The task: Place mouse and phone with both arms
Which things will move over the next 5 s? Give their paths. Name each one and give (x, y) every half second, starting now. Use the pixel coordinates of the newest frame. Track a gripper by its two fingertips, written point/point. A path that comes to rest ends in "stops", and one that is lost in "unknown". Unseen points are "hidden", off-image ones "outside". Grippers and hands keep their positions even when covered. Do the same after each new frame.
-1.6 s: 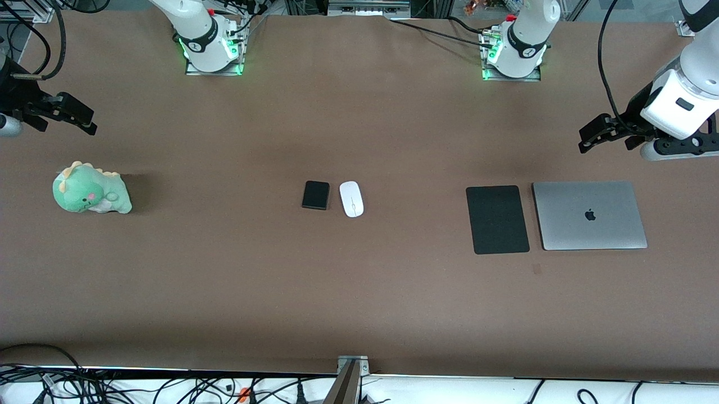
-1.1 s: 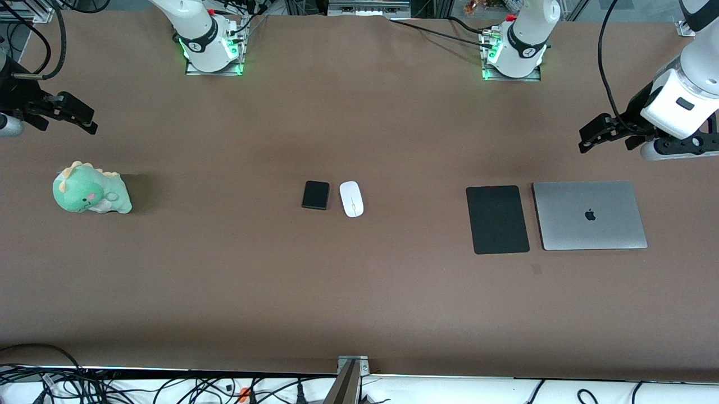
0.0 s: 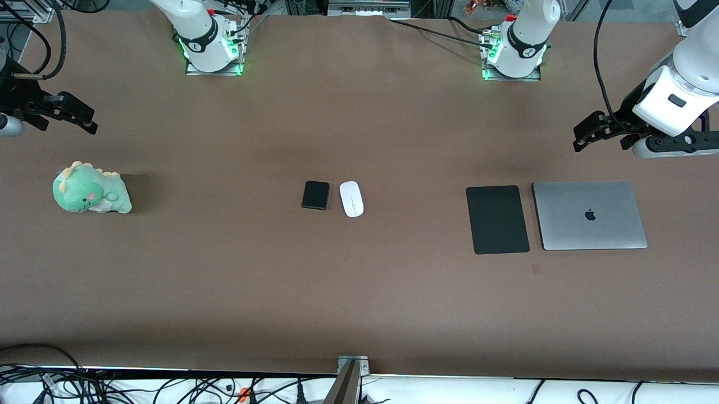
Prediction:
robot's left gripper: (577, 147)/(620, 145) (574, 148)/(617, 146) (554, 159)/(595, 158) (533, 155)/(575, 158) (462, 163)/(500, 165) (379, 168)/(412, 165) (345, 184)/(374, 178) (339, 192)/(367, 186) (337, 195)/(364, 189) (339, 196)/(365, 190) (343, 197)/(361, 193)
robot's right gripper: (49, 127)/(93, 130) (49, 127)/(94, 130) (50, 127)/(94, 130) (53, 125)/(97, 128) (55, 125)/(99, 128) (75, 127)/(117, 129) (92, 142)/(132, 144) (97, 146)/(136, 150) stops

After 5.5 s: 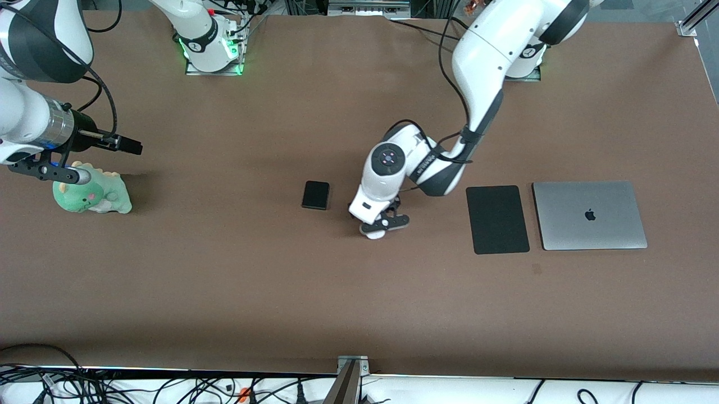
white computer mouse: (373, 221) (440, 232) (498, 217) stops
small black phone: (316, 195) (316, 195) (316, 195) (316, 195) (316, 195) (316, 195) (316, 195) (316, 195) (296, 202) (253, 206) (203, 202)
robot's left gripper: (362, 217)/(381, 213) (425, 227)/(445, 224) (486, 211)/(505, 210) (486, 208)/(505, 208) (488, 215)/(516, 213) (512, 217)/(545, 215) (561, 179)/(602, 178) (604, 151)/(652, 148) stops
robot's right gripper: (101, 142)/(139, 150) (112, 143)/(148, 151) (177, 162)/(211, 171) (252, 185)/(284, 192) (289, 193)/(319, 198) (300, 195)/(328, 197) (300, 194)/(328, 196) (304, 194)/(327, 195) (287, 201)/(311, 200) (230, 211)/(256, 209) (187, 201)/(211, 201)

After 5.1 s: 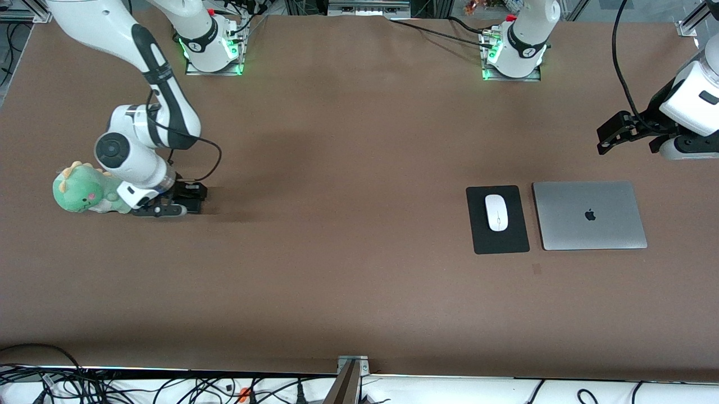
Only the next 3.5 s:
small black phone: (189, 201) (173, 200) stops
robot's right gripper: (176, 198)/(200, 198) (162, 197)/(185, 196) (161, 200)/(185, 198) (157, 203)/(184, 200) (139, 198)/(168, 194) (96, 166)/(128, 162) (66, 137)/(106, 137) (49, 119)/(93, 121)

